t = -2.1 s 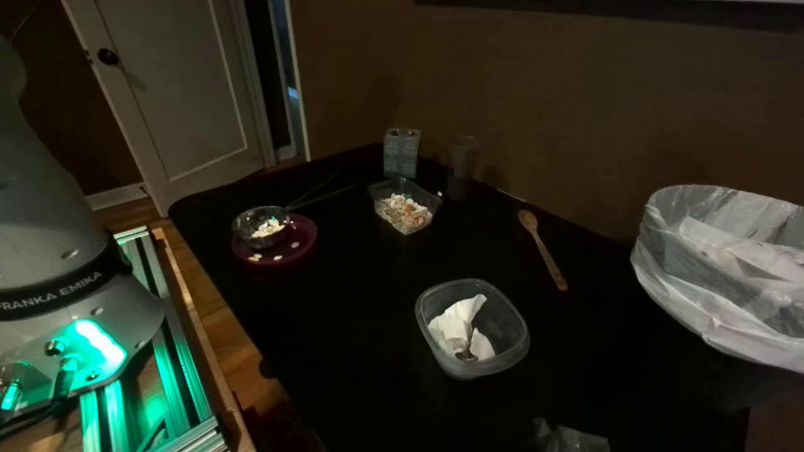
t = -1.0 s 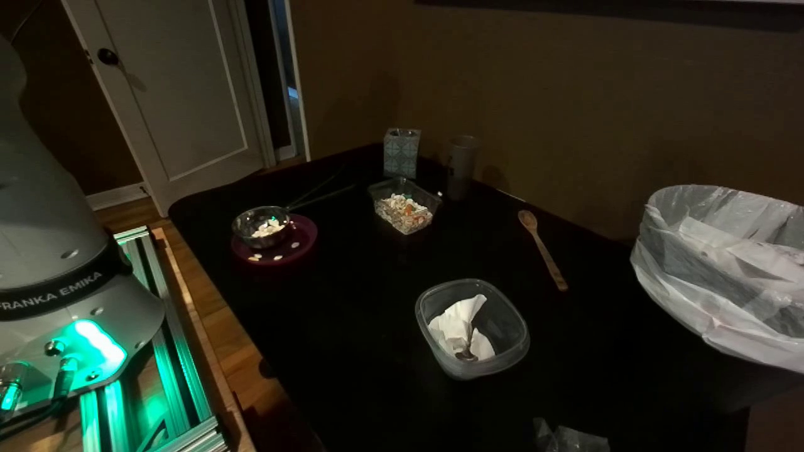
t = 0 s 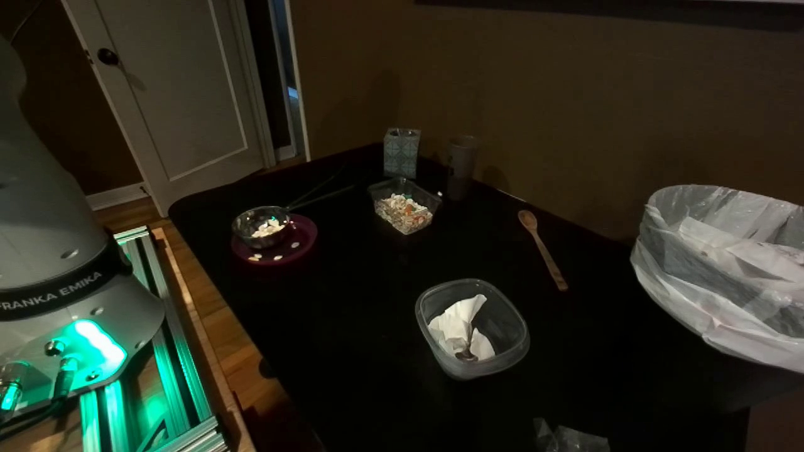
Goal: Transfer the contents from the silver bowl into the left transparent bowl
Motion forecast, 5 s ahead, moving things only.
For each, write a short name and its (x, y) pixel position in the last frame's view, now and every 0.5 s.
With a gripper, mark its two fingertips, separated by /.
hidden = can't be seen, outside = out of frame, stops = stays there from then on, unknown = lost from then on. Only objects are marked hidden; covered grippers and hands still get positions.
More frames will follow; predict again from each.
gripper: outside outside outside (347, 81)/(319, 69) (346, 89)/(319, 76) (326, 156)/(298, 136) (302, 193)/(270, 177) (325, 193)/(292, 178) (307, 227)/(274, 209) (304, 236)/(269, 218) (312, 238)/(280, 219)

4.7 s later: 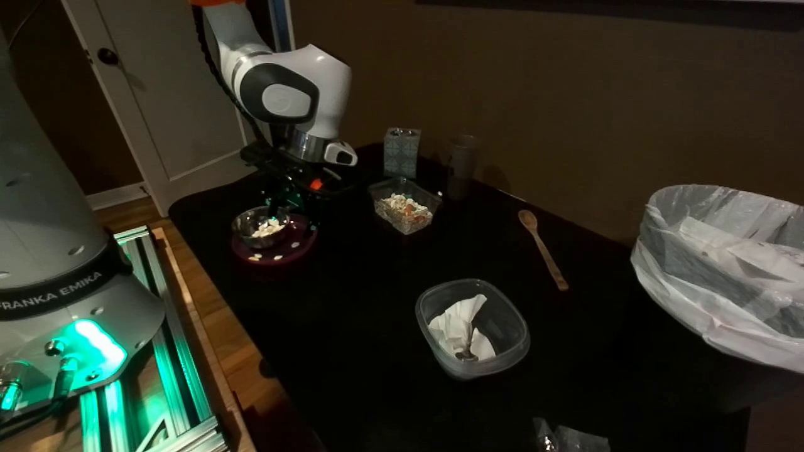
silver bowl: (261, 227) (261, 227) (262, 224) (261, 223) (256, 224) (253, 224) (255, 223) (257, 221) (267, 219) (293, 210) (322, 198)
gripper: (308, 235)/(274, 217) (312, 242)/(279, 224) (305, 252)/(276, 234) (297, 247)/(282, 238) (310, 245)/(277, 228) (300, 234)/(265, 222) (303, 225)/(268, 215) (294, 226)/(277, 221) (292, 222)/(290, 222) (315, 219)/(314, 218) (340, 213)/(339, 212)

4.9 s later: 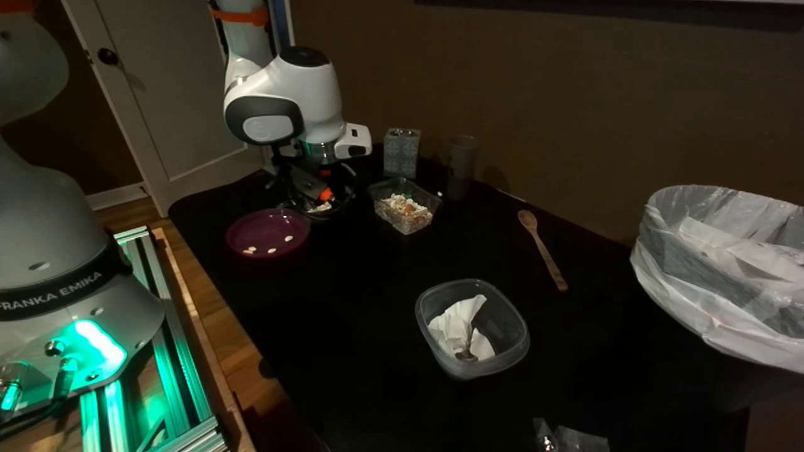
silver bowl: (318, 201) (352, 176) (384, 154) (406, 148) (437, 133) (438, 133) (438, 133) (434, 138) (435, 137) (435, 136) (428, 140)
gripper: (340, 212)/(339, 212) (363, 190)/(362, 189) (405, 157)/(404, 156) (426, 138)/(425, 139) (457, 115)/(456, 115) (458, 115)/(457, 116) (458, 115)/(457, 116) (456, 116)/(455, 116) (450, 124)/(449, 124) (452, 112)/(451, 113) (445, 125)/(444, 126)

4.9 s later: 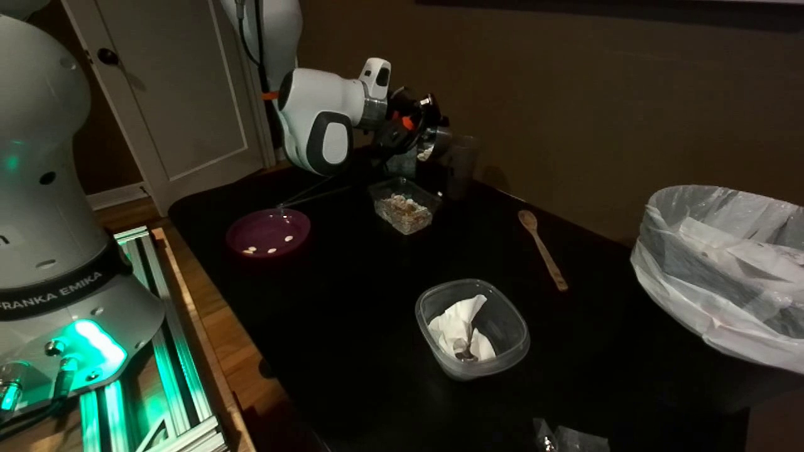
silver bowl: (428, 142) (425, 135) (422, 128) (433, 121) (436, 121) (433, 125) (433, 124) (439, 112) (439, 102) (430, 103) (423, 121)
gripper: (446, 122)/(445, 123) (437, 111)/(436, 112) (440, 107)/(440, 108) (453, 96)/(452, 97) (454, 97)/(453, 98) (449, 104)/(448, 105) (448, 106)/(447, 107) (469, 82)/(468, 83) (467, 75)/(465, 76) (457, 63)/(455, 65) (436, 95)/(435, 96)

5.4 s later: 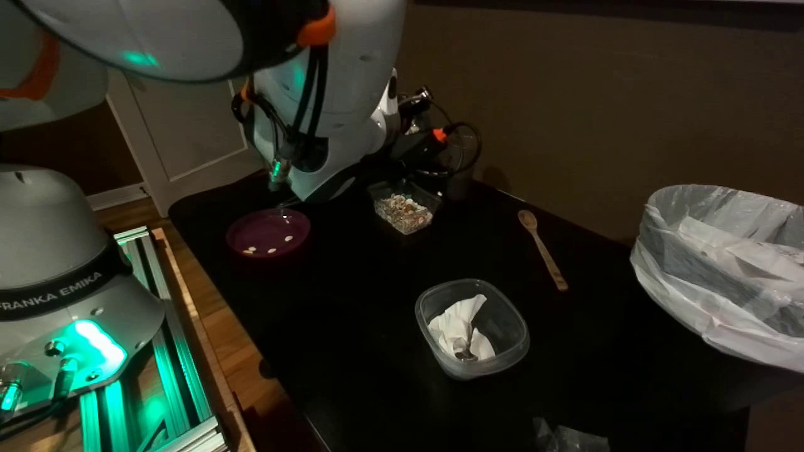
silver bowl: (418, 136) (425, 129) (423, 120) (414, 118) (404, 121) (400, 119) (425, 94) (430, 67) (426, 43) (420, 33) (417, 45)
gripper: (425, 104)/(423, 105) (435, 102)/(434, 103) (429, 88)/(428, 89) (445, 70)/(444, 72) (417, 85)/(416, 86) (409, 85)/(408, 86) (447, 53)/(446, 55) (445, 28)/(444, 29) outside outside outside/(427, 2)

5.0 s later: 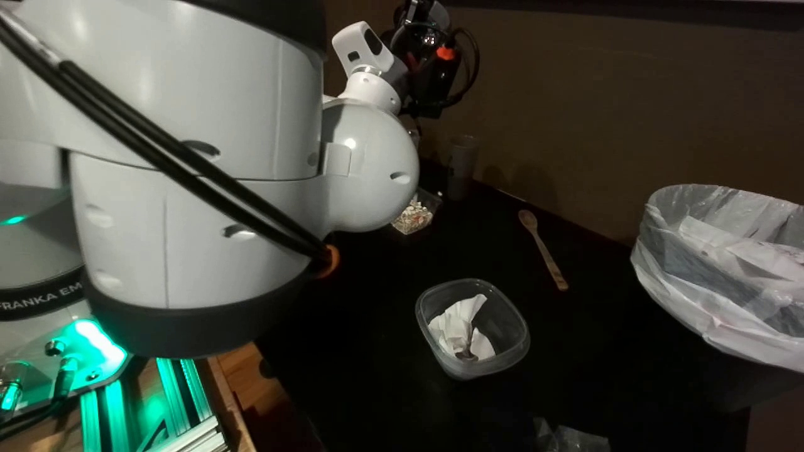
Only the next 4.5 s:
silver bowl: (417, 45) (431, 66) (464, 126) (451, 177) (441, 177) (448, 169) (451, 169) (449, 198) (433, 235) (420, 255)
gripper: outside/(427, 2) (446, 24)/(445, 26) (474, 94)/(473, 95) (475, 155)/(474, 156) (447, 156)/(446, 156) (456, 136)/(455, 136) (475, 133)/(474, 132) (478, 178)/(476, 177) (462, 235)/(461, 235) (443, 264)/(442, 264)

